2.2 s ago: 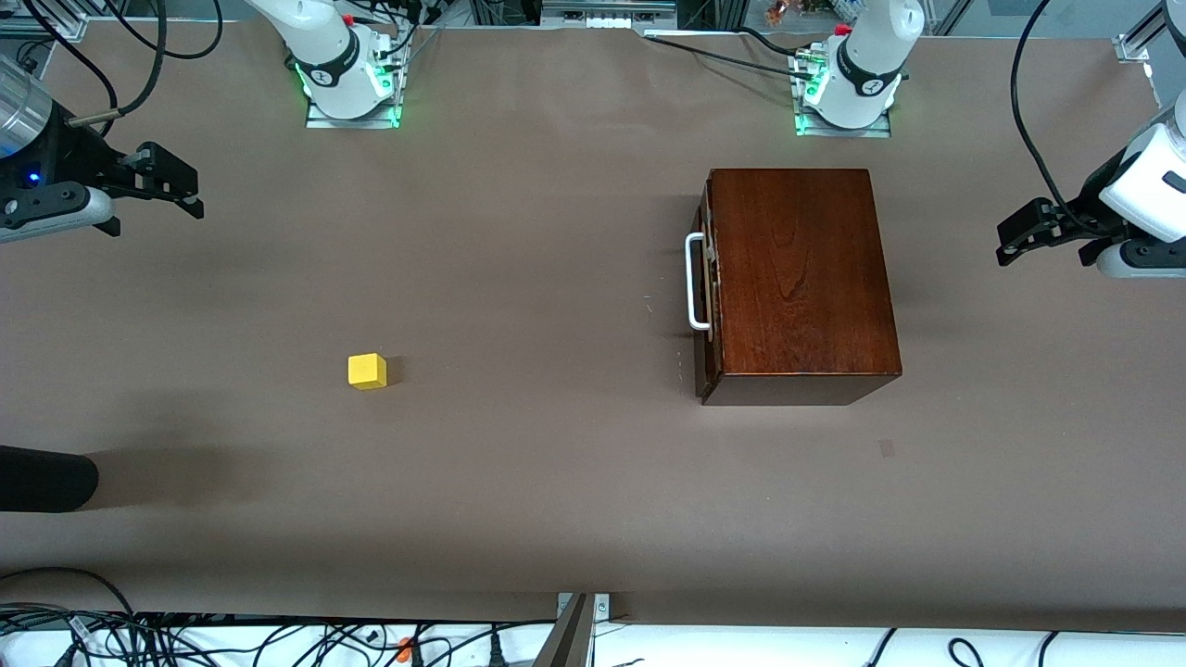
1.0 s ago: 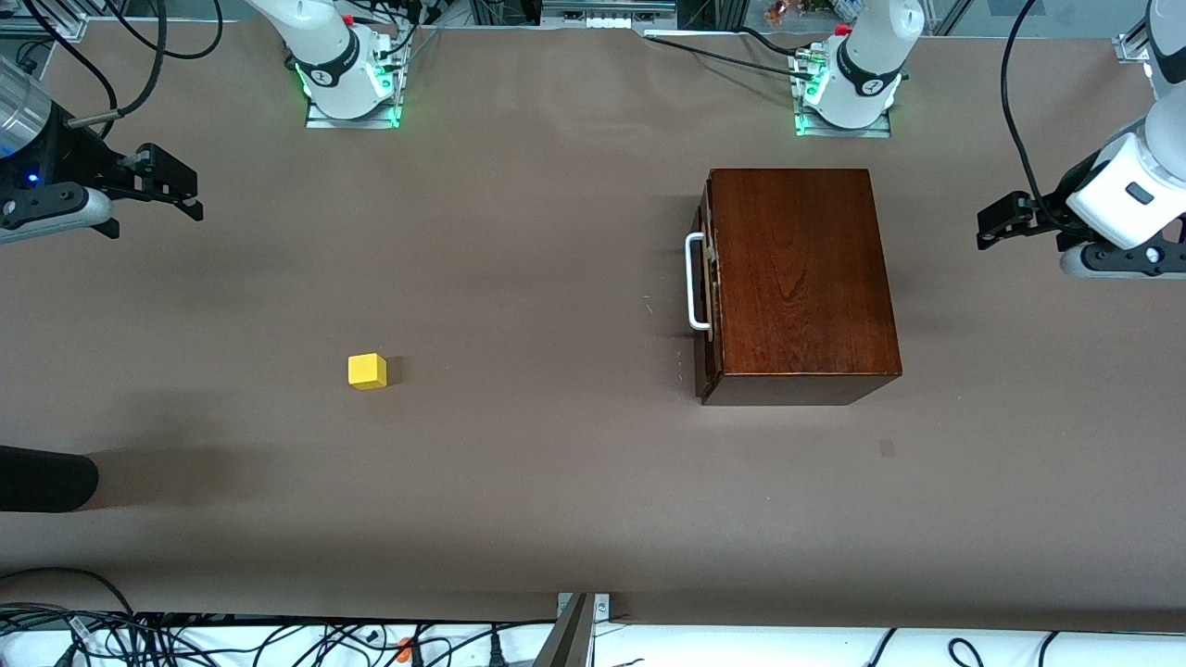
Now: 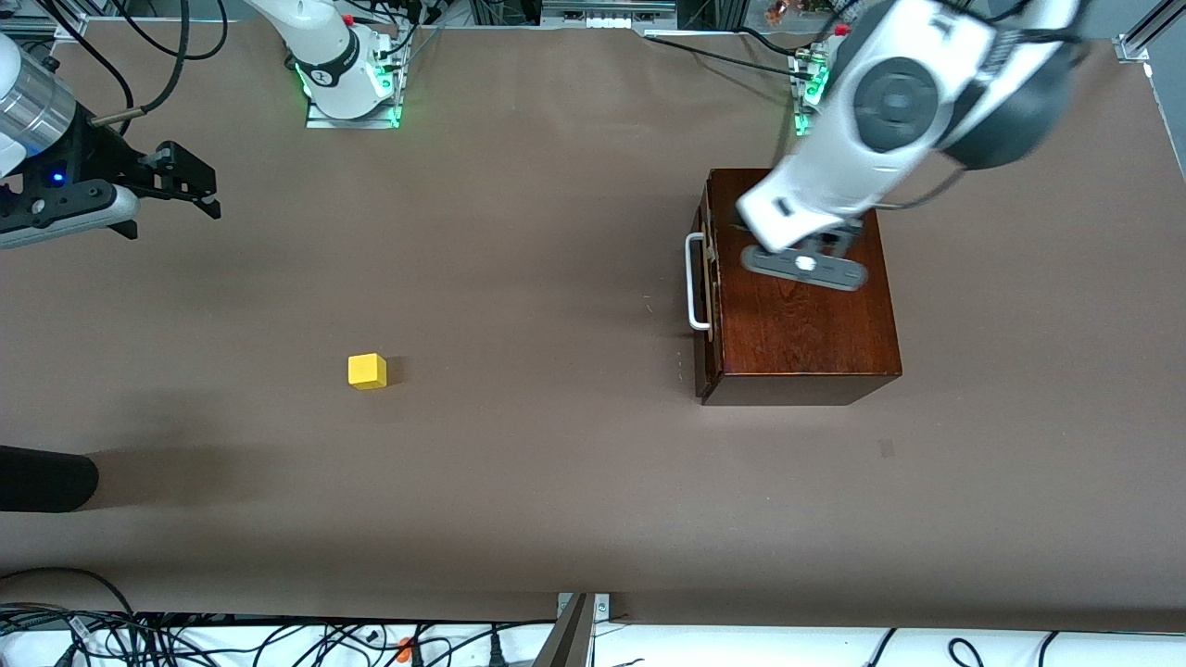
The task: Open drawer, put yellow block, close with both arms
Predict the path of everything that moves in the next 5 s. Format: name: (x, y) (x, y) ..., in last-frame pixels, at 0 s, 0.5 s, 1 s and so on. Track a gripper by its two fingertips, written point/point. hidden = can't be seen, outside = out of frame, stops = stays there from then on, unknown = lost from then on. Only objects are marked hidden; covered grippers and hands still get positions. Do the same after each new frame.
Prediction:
wooden drawer with white handle: (786, 283) (786, 283) (786, 283) (786, 283) (786, 283) (786, 283) (786, 283) (780, 283) (769, 283) (754, 283) (744, 283)
robot's left gripper: (745, 231)/(809, 244) (656, 237)/(715, 245) (646, 245)/(700, 253) (645, 250)/(697, 259) (649, 260)/(700, 267) (647, 264)/(698, 270) (645, 266)/(695, 272) (642, 267)/(691, 272) (626, 265)/(676, 271) (607, 263)/(657, 270) (597, 261)/(646, 269)

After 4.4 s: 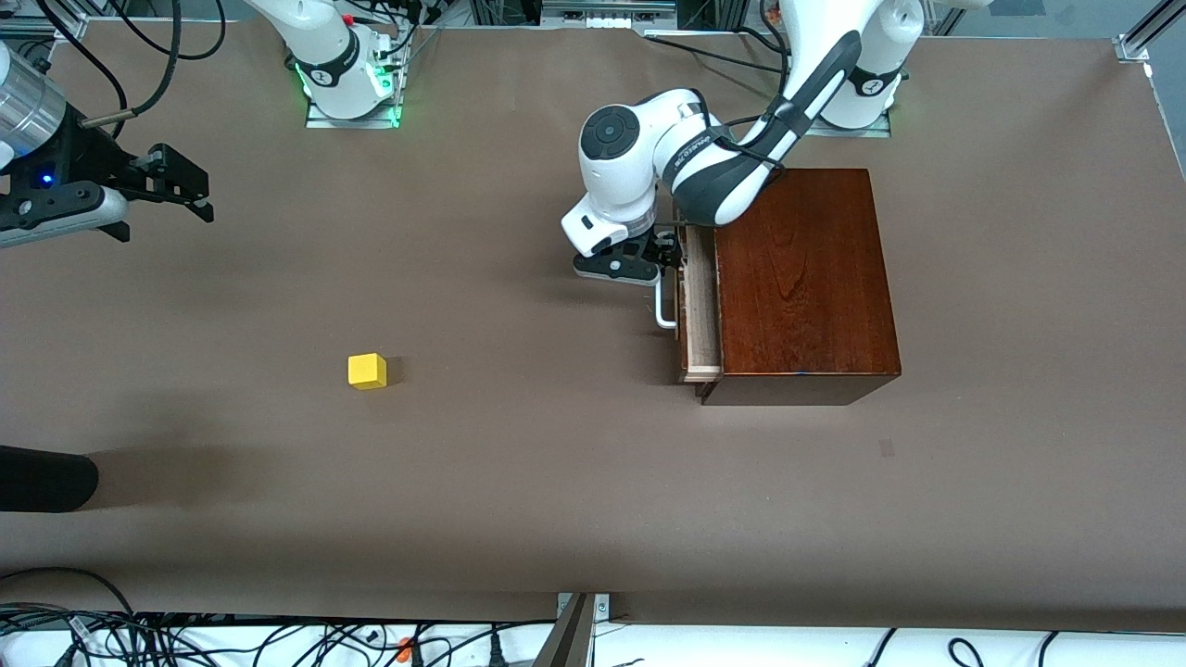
wooden drawer with white handle: (756, 283) (746, 283) (737, 283) (728, 283) stops
robot's left gripper: (610, 263)/(660, 270) (599, 262)/(648, 269) (586, 260)/(635, 269) (581, 260)/(630, 268) (579, 259)/(628, 268) (572, 257)/(622, 266) (585, 245)/(634, 257) (619, 249)/(678, 258) (765, 297)/(835, 307) (874, 300)/(950, 313) (987, 277)/(1066, 290)
robot's right gripper: (130, 234)/(206, 216) (131, 236)/(207, 218) (125, 237)/(201, 220) (125, 237)/(200, 221) (132, 264)/(205, 250) (191, 319)/(253, 306) (233, 354)/(290, 342) (298, 370)/(351, 362) (334, 378)/(381, 370) (338, 376)/(385, 370) (349, 374)/(377, 371)

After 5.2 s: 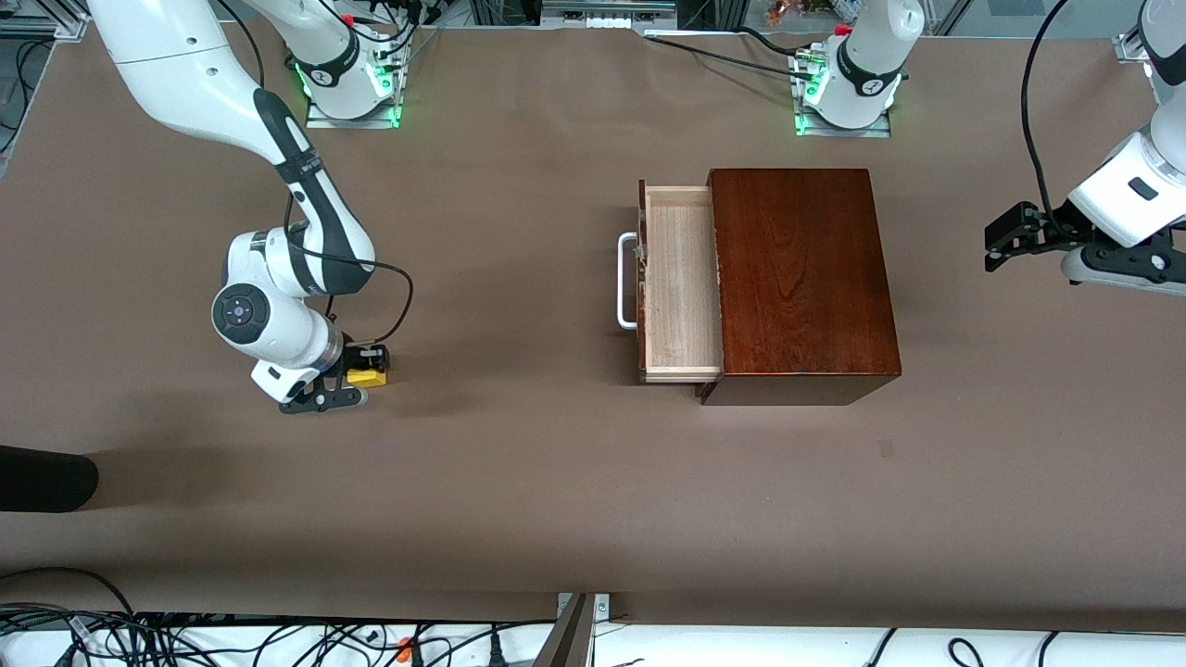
yellow block: (367, 371) (419, 341) (544, 288) (652, 239) (677, 235) (674, 250) (670, 261) stops
robot's left gripper: (991, 265)/(1069, 277) (985, 259)/(1062, 272) (993, 233)/(1070, 245) (1006, 231)/(1084, 241) (1001, 232)/(1078, 243) (998, 234)/(1075, 245) (997, 234)/(1074, 246) (999, 234)/(1076, 246) (999, 234)/(1076, 246) (975, 247)/(1048, 260) (873, 227)/(932, 267)
robot's right gripper: (351, 372)/(379, 368) (398, 349)/(427, 339) (539, 280)/(567, 257) (649, 249)/(668, 223) (671, 245)/(682, 221) (671, 263)/(678, 240) (666, 272)/(673, 249) (665, 279)/(671, 256) (665, 285)/(676, 246) (619, 263)/(647, 218) (399, 282)/(468, 240)

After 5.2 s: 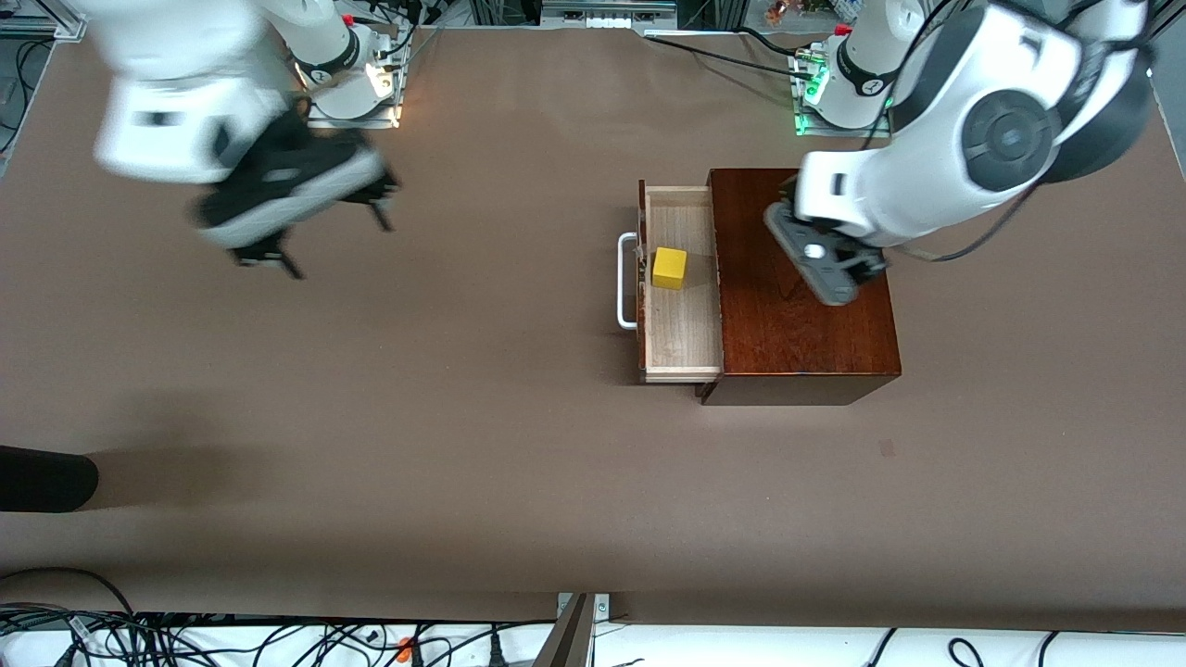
yellow block: (669, 269) (669, 269) (669, 269) (680, 269) (694, 270) (709, 270) (719, 271) hidden hidden hidden hidden
wooden drawer with white handle: (719, 283) (719, 283) (719, 283) (730, 284) (745, 285) (760, 285) (771, 285) (778, 285) (783, 285) stops
robot's left gripper: (797, 215)/(838, 267) (620, 217)/(627, 275) (584, 212)/(574, 261) (616, 240)/(605, 287) (633, 242)/(624, 290) (655, 243)/(650, 292) (665, 243)/(662, 294) (673, 243)/(671, 294) (682, 243)/(681, 293) (685, 243)/(685, 293) (671, 245)/(674, 298)
robot's right gripper: (308, 273)/(388, 230) (109, 246)/(193, 217) (94, 226)/(173, 203) (100, 229)/(177, 215) (131, 221)/(205, 211) (136, 223)/(210, 214) (130, 236)/(205, 228) stops

